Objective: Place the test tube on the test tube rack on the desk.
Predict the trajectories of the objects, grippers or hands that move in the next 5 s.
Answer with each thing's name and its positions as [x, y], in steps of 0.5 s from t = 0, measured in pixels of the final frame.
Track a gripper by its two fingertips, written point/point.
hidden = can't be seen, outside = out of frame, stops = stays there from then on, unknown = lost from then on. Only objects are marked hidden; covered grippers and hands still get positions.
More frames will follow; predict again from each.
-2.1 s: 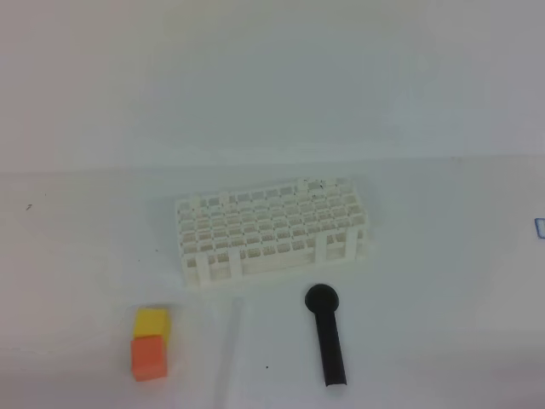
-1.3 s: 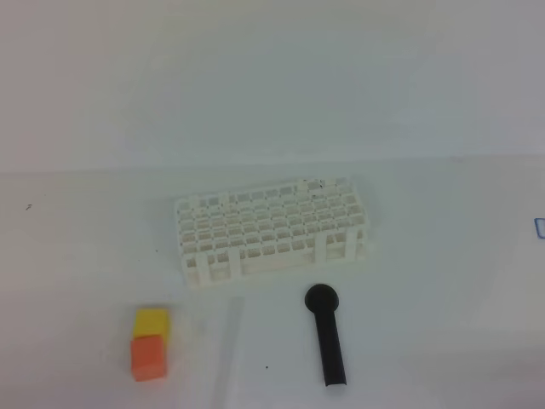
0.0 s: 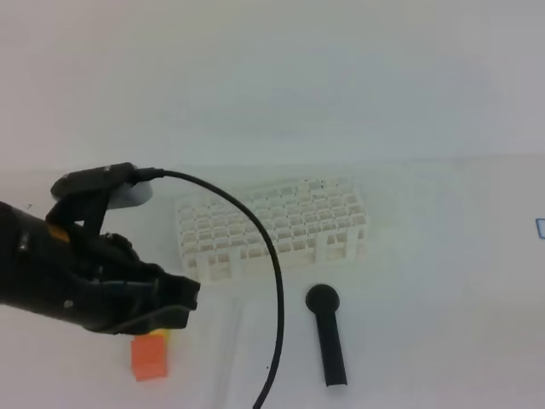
clear glass test tube: [227, 356] [227, 356] [227, 356] [227, 356] [227, 356] [227, 356] [227, 356] [257, 331] [332, 268] [344, 346] [359, 290]
left gripper: [184, 321]/[197, 291] [189, 319]/[204, 288] [196, 315]/[212, 278] [199, 386]/[226, 369] [193, 392]/[233, 389] [190, 396]/[228, 397] [197, 401]/[224, 402] [234, 378]/[249, 377] [307, 320]/[314, 313] [321, 388]/[328, 383] [337, 339]/[337, 331]
right gripper: outside outside outside [483, 352]/[488, 339] [484, 355]/[489, 342] [484, 356]/[489, 343] [483, 357]/[488, 343] [482, 354]/[487, 340] [481, 346]/[486, 332] [479, 311]/[485, 297] [466, 278]/[474, 263]

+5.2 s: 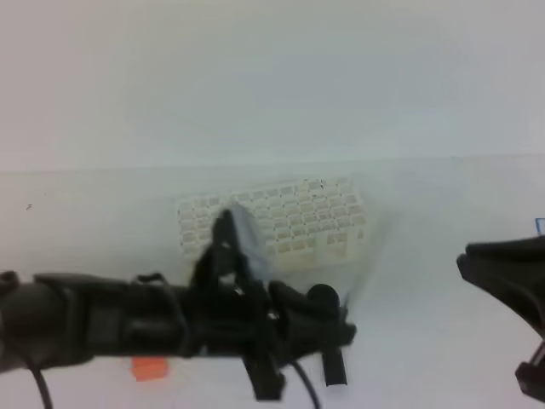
clear glass test tube: [364, 268] [318, 224] [297, 203] [293, 199] [290, 198] [288, 198] [310, 191] [370, 179] [403, 175] [436, 172] [442, 173]
left gripper: [344, 320]/[341, 311] [312, 287]/[307, 271] [298, 272]/[292, 254] [297, 271]/[290, 253] [298, 273]/[291, 254] [299, 273]/[292, 255] [297, 274]/[292, 258] [271, 277]/[270, 261] [181, 242]/[178, 226] [90, 206]/[86, 190] [80, 191]/[74, 174]
right gripper: [461, 265]/[470, 249] [393, 227]/[404, 212] [326, 206]/[348, 183] [268, 195]/[305, 162] [261, 177]/[292, 154] [265, 169]/[285, 154] [283, 159]/[303, 142] [341, 140]/[363, 119] [373, 137]/[396, 113] [404, 133]/[429, 108] [410, 133]/[434, 107]

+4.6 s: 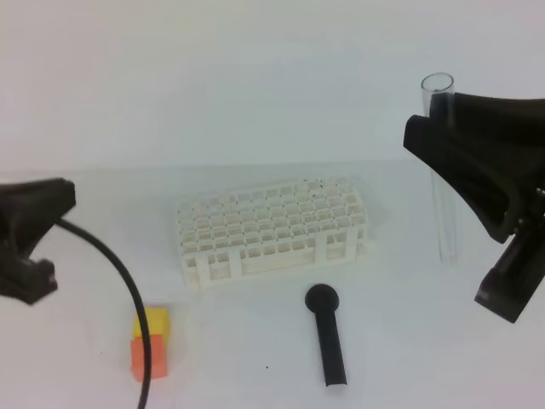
clear glass test tube: [443, 171] [442, 174] [442, 176] [442, 183] [442, 192] [442, 215] [431, 240] [407, 239] [383, 239] [290, 199] [212, 182]
left gripper: [72, 199]/[67, 183] [82, 189]/[76, 172] [82, 189]/[76, 172] outside outside outside outside outside outside outside outside
right gripper: [410, 132]/[435, 107] [410, 133]/[434, 107] [410, 134]/[434, 108] [409, 141]/[433, 116] [409, 149]/[432, 124] [407, 175]/[429, 151] [395, 207]/[415, 186] [372, 211]/[391, 190] [349, 214]/[367, 193] [258, 172]/[276, 155] [184, 153]/[202, 141]

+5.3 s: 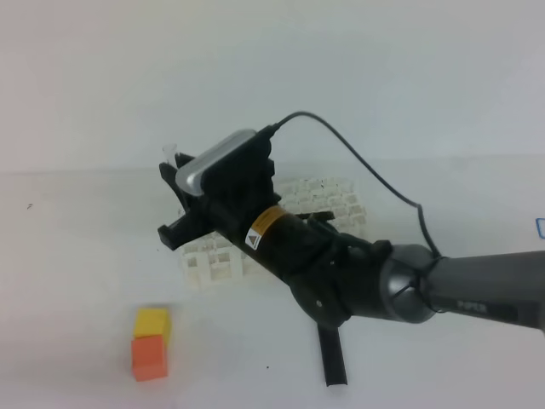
clear glass test tube: [189, 199] [184, 191] [181, 191] [181, 199] [177, 207] [176, 210] [178, 210] [180, 211] [182, 212] [184, 204] [187, 198]
right gripper: [163, 170]/[180, 159] [157, 162]/[174, 151] [151, 164]/[167, 152] [150, 173]/[165, 162] [144, 182]/[160, 170] [141, 184]/[156, 172] [143, 184]/[158, 172] [146, 185]/[161, 172] [149, 185]/[163, 172] [153, 174]/[168, 163] [158, 166]/[173, 156]

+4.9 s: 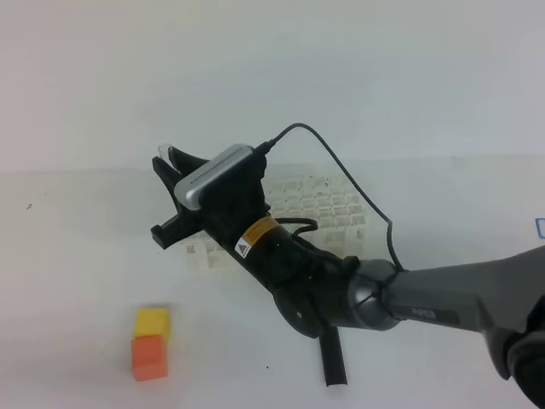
clear glass test tube: [186, 195] [187, 200] [187, 200] [187, 212] [187, 225] stops
right gripper: [157, 163]/[172, 153] [158, 169]/[174, 159] [158, 170]/[174, 159] [156, 172]/[176, 158] [154, 177]/[175, 162] [169, 168]/[187, 156] [209, 140]/[230, 130] [251, 118]/[272, 107] [277, 105]/[297, 94] outside outside

